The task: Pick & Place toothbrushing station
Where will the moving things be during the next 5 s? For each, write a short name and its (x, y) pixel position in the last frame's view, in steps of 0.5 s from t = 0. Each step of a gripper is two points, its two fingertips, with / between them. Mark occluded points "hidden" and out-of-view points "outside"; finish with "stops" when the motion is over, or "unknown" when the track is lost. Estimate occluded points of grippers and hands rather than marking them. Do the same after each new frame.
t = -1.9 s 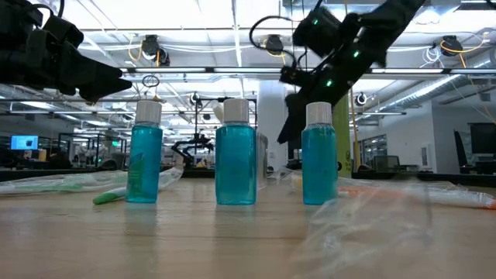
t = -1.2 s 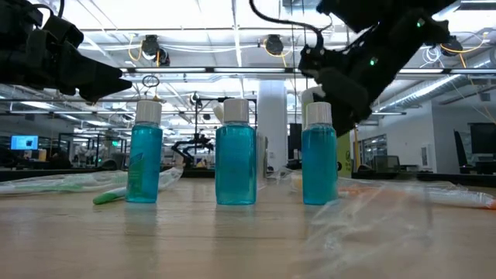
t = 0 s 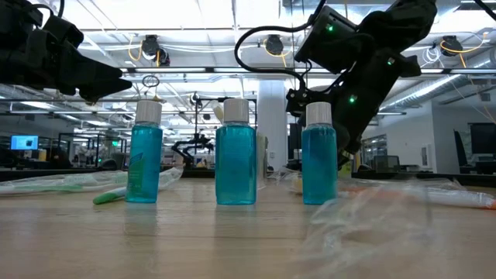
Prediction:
wrapped orange toothbrush: (372, 185) (370, 184) (363, 178) (350, 153) (320, 131) (297, 118) (286, 109) (276, 100) (266, 87) (255, 89) (248, 107)
robot's right gripper: (301, 191)/(306, 189) (303, 190)/(305, 189) (299, 178)/(301, 178) (292, 147)/(293, 147) (265, 106)/(266, 106) (258, 94)/(260, 94) (253, 85)/(256, 85) (244, 69)/(246, 71) (244, 50)/(246, 51) (239, 47)/(241, 49) (236, 71)/(238, 73)

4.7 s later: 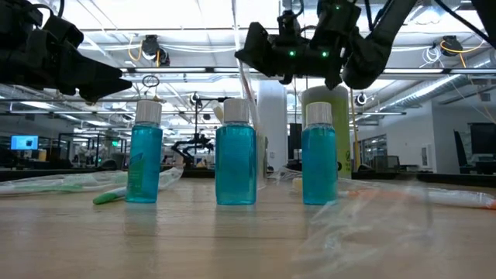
wrapped orange toothbrush: (250, 94) (246, 116) (243, 127) (243, 134) (246, 138) (246, 139) (246, 137) stops
robot's right gripper: (238, 55)/(240, 56) (234, 77)/(236, 78) (232, 90)/(234, 91) (232, 102)/(234, 103) (232, 110)/(234, 110) (232, 111)/(235, 112) (228, 108)/(236, 110) (222, 83)/(230, 89) (236, 98)/(245, 102) (246, 112)/(256, 113) (249, 124)/(258, 127)

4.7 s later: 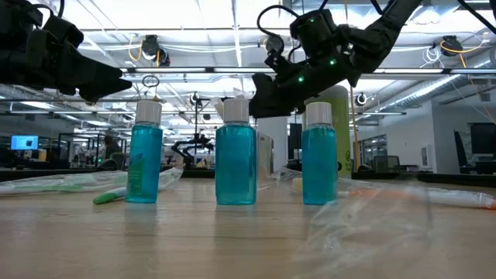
robot's right gripper: (243, 113)/(253, 115) (245, 117)/(255, 120) (241, 104)/(253, 110) (254, 83)/(262, 91) (289, 143)/(296, 141) (288, 139)/(296, 138) (277, 147)/(285, 145) (273, 144)/(281, 142) (280, 117)/(285, 123) (313, 138)/(314, 147) (346, 143)/(339, 152)

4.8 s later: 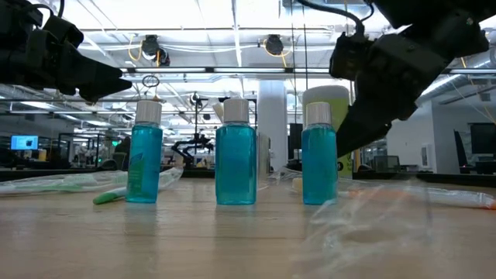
blue mouthwash bottle: (319, 155) (319, 155) (319, 155) (319, 155) (319, 155) (316, 153) (295, 130) (262, 86) (243, 80) (237, 112) (239, 126)
robot's right gripper: (333, 147)/(332, 155) (353, 110)/(335, 126) (325, 102)/(311, 115) (322, 106)/(308, 118) (319, 116)/(305, 127) (316, 121)/(308, 126) (294, 106)/(290, 110) (267, 45)/(266, 51) (251, 60)/(253, 63) (238, 90)/(240, 92) (237, 104)/(239, 105)

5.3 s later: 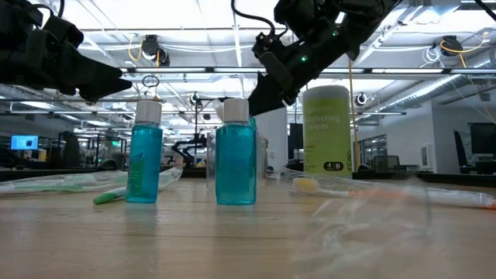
blue mouthwash bottle: (242, 132) (244, 134) (245, 142) (244, 152) (243, 153) hidden hidden hidden hidden hidden hidden
robot's right gripper: (242, 112)/(244, 113) (252, 123)/(254, 124) (240, 121)/(242, 123) (240, 137)/(243, 138) (240, 137)/(243, 138) (244, 110)/(247, 113) (250, 94)/(250, 99) (243, 113)/(243, 116) (243, 107)/(244, 110) (303, 125)/(303, 128) (305, 180)/(304, 178)

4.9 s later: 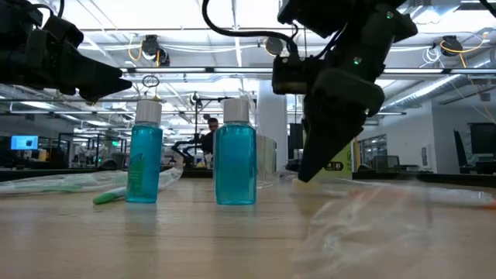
wrapped orange toothbrush: (394, 193) (393, 193) (381, 189) (348, 130) (297, 85) (265, 87) (259, 111) (258, 113) (261, 121) (259, 133) (259, 137)
robot's right gripper: (305, 175)/(304, 174) (304, 189)/(304, 187) (300, 186)/(300, 185) (291, 126)/(291, 126) (259, 40)/(259, 40) (260, 41)/(260, 41) (251, 70)/(251, 70) (249, 75)/(249, 75) (253, 71)/(253, 71) (250, 97)/(250, 97) (251, 102)/(251, 102)

